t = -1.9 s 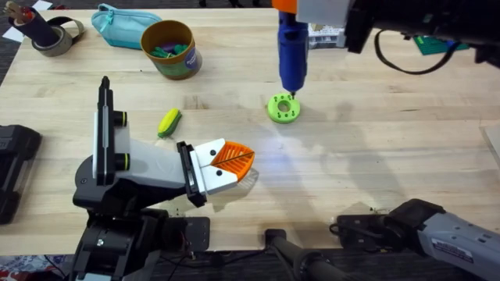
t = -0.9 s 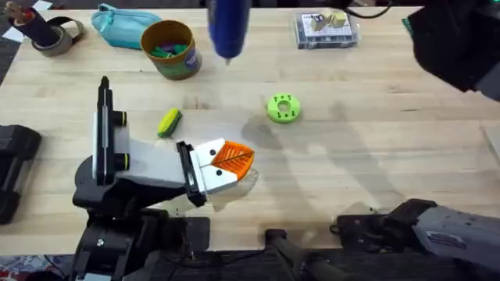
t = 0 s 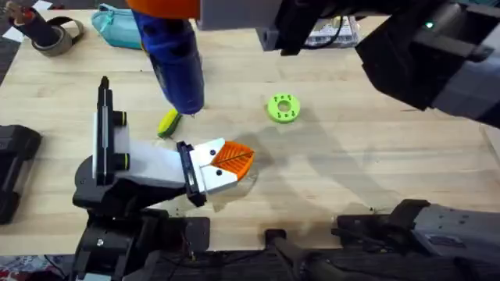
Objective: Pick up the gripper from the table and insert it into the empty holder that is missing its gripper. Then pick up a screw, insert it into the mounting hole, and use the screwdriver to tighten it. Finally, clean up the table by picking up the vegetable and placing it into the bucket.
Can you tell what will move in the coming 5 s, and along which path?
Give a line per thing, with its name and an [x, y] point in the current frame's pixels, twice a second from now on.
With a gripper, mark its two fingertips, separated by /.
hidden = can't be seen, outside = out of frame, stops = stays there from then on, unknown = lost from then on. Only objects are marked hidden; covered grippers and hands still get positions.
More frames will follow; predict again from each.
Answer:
blue electric screwdriver: [168, 35] [171, 45] [175, 55] [182, 69] [184, 73] [185, 75] [187, 78] [187, 80] stops
right gripper: [129, 0]/[141, 0] [127, 3]/[139, 0] [128, 9]/[140, 0] [147, 44]/[155, 6] [154, 58]/[160, 15] [157, 63]/[162, 23] [159, 68]/[164, 30] [161, 69]/[166, 33] [162, 71]/[167, 34] stops

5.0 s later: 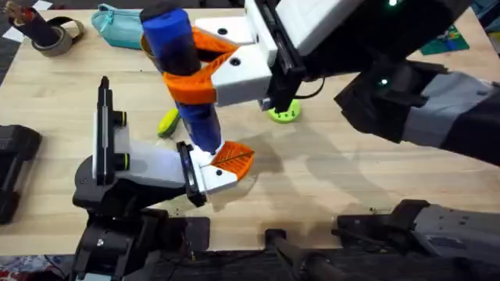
blue electric screwdriver: [189, 82] [190, 83] [191, 84] [190, 85] [190, 84] [188, 51] [259, 15] [332, 26] [341, 49] [349, 78] [348, 87]
right gripper: [163, 74]/[168, 37] [164, 75]/[169, 39] [166, 76]/[170, 41] [165, 79]/[170, 42] [164, 78]/[170, 41] [152, 18]/[161, 8] outside [297, 12]/[308, 7] [315, 54]/[320, 40] [329, 82]/[331, 69] [328, 93]/[330, 80]

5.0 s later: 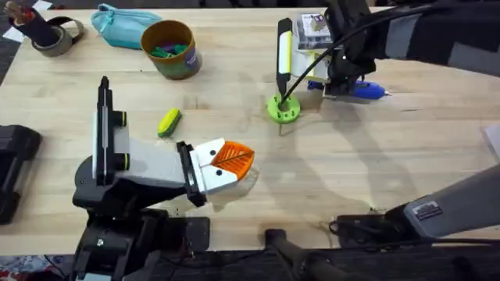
left gripper: [254, 151]/[254, 154] [254, 151]/[254, 154] [245, 132]/[263, 176] [231, 103]/[258, 147] [195, 78]/[228, 99] [160, 85]/[190, 89] [156, 109]/[183, 113] [160, 119]/[184, 123] [162, 120]/[181, 124] stops
right gripper: [328, 93]/[330, 80] [328, 96]/[330, 82] [323, 116]/[331, 69] [330, 65]/[349, 37] [362, 50]/[407, 26] [375, 78]/[432, 56] [371, 94]/[426, 75] [371, 94]/[426, 75] [371, 94]/[425, 75] [369, 93]/[421, 77] [367, 92]/[418, 78]

